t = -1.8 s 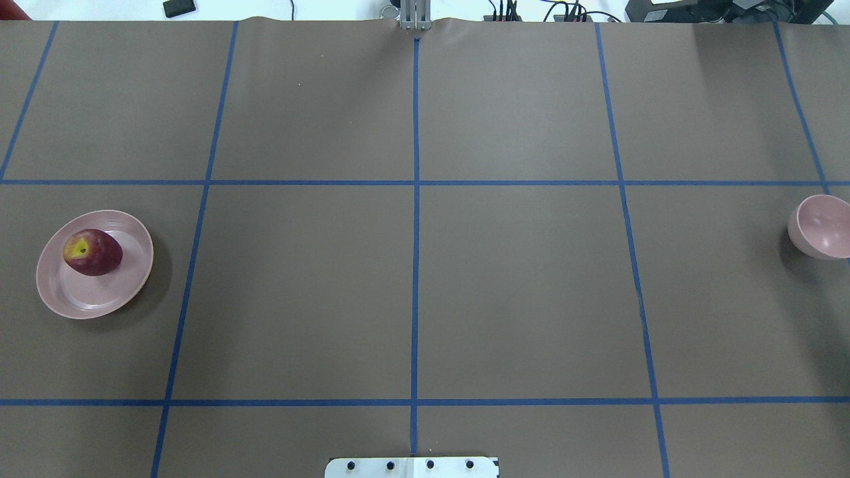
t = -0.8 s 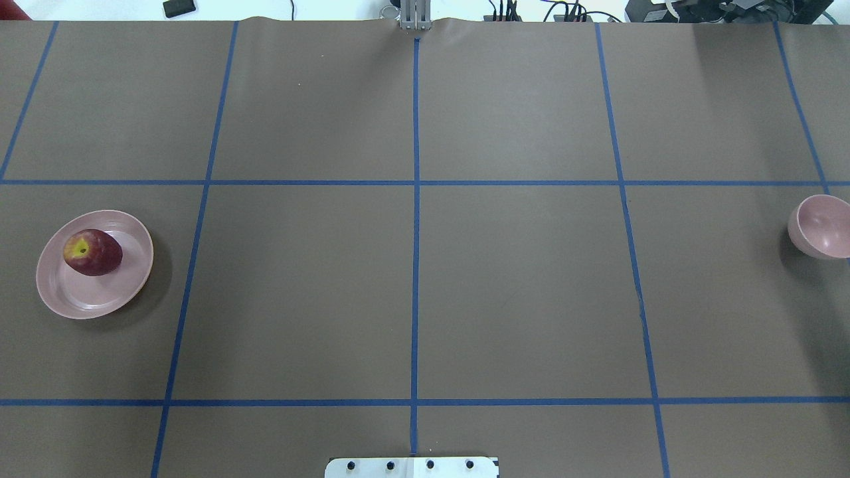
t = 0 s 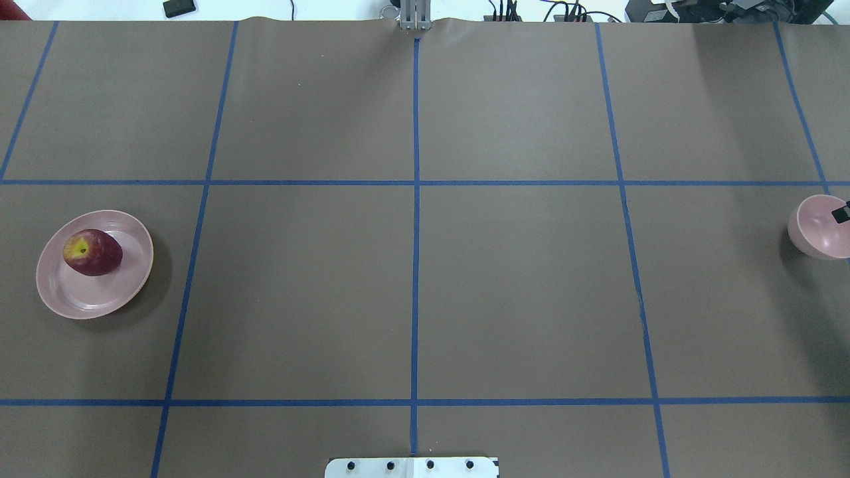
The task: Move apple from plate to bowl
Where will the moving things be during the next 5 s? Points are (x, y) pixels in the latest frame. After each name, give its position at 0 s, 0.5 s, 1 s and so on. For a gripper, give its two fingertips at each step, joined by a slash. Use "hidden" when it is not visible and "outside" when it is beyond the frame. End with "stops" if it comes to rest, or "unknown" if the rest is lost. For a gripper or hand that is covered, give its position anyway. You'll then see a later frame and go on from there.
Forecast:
pink bowl: (823, 227) (823, 227) (823, 227) (823, 227) (823, 227) (820, 228) (818, 228) (815, 225) (800, 217) (768, 212) (678, 215)
robot's right gripper: (838, 216)/outside (829, 214)/outside (835, 223)/outside (836, 225)/outside (836, 225)/outside (835, 225)/outside (839, 227)/outside (845, 223)/(847, 222) (822, 202)/(824, 202) (802, 204)/(803, 204) (705, 209)/(707, 209)

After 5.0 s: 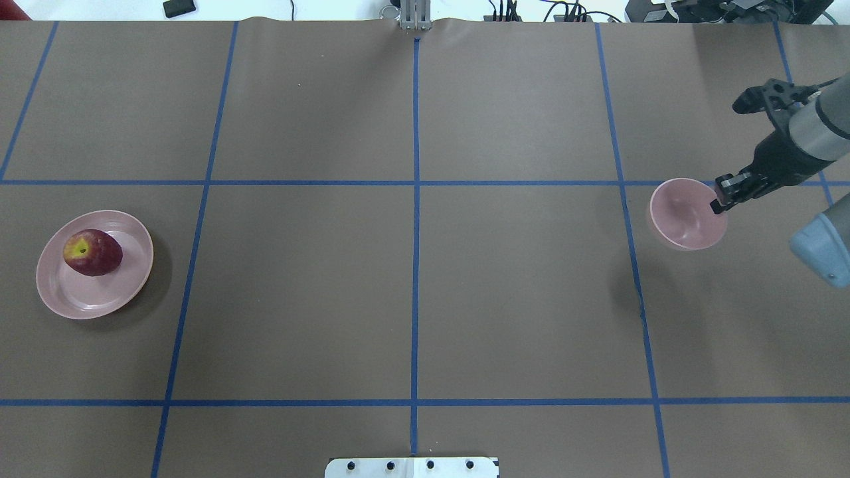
pink bowl: (687, 214) (569, 232) (481, 240) (440, 228) (424, 219) stops
robot's left gripper: outside outside outside/(43, 203) (2, 208)/(54, 217) (21, 223)/(71, 233) (34, 230)/(83, 241) (51, 238)/(98, 246) (54, 241)/(101, 250) (58, 246)/(105, 254) (63, 247)/(108, 256) (79, 246)/(116, 253)
robot's right gripper: (713, 209)/(715, 209) (599, 226)/(601, 226) (512, 240)/(515, 240) (465, 227)/(467, 227) (457, 218)/(459, 218) (455, 217)/(457, 217) (451, 216)/(456, 216) (436, 210)/(467, 209) (459, 202)/(511, 203) (495, 199)/(547, 200) (567, 192)/(617, 189)

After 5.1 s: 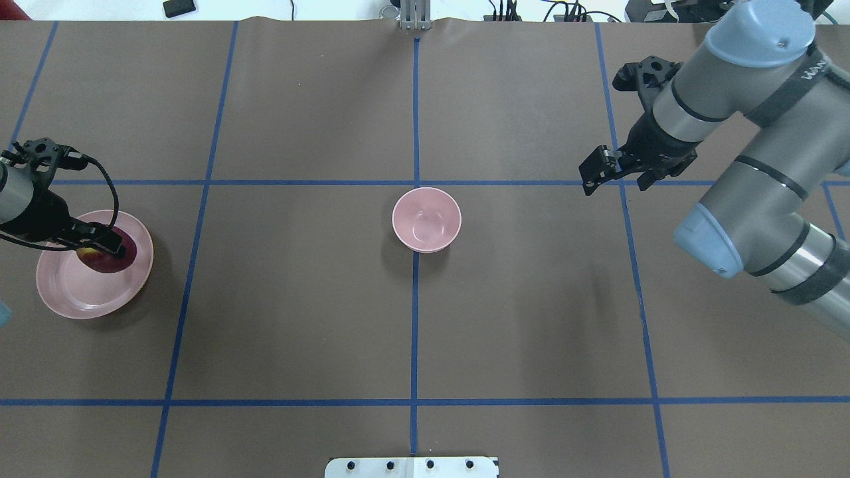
red apple: (106, 250) (217, 224) (325, 203) (411, 199) (422, 215) (424, 223) stops
robot's left gripper: (86, 244)/(123, 251) (175, 203)/(216, 201) (308, 203)/(351, 196) (395, 198)/(437, 188) (405, 216)/(445, 208) (404, 221)/(445, 213) (394, 220)/(444, 211) (275, 224)/(326, 224) (76, 179)/(127, 195) outside outside
robot's right gripper: (585, 191)/(635, 186) (678, 199)/(726, 187) (772, 211)/(818, 194) (799, 217)/(844, 199) (800, 218)/(844, 200) (800, 219)/(845, 201) (799, 218)/(844, 200) (799, 217)/(844, 198) (829, 216)/outside outside outside

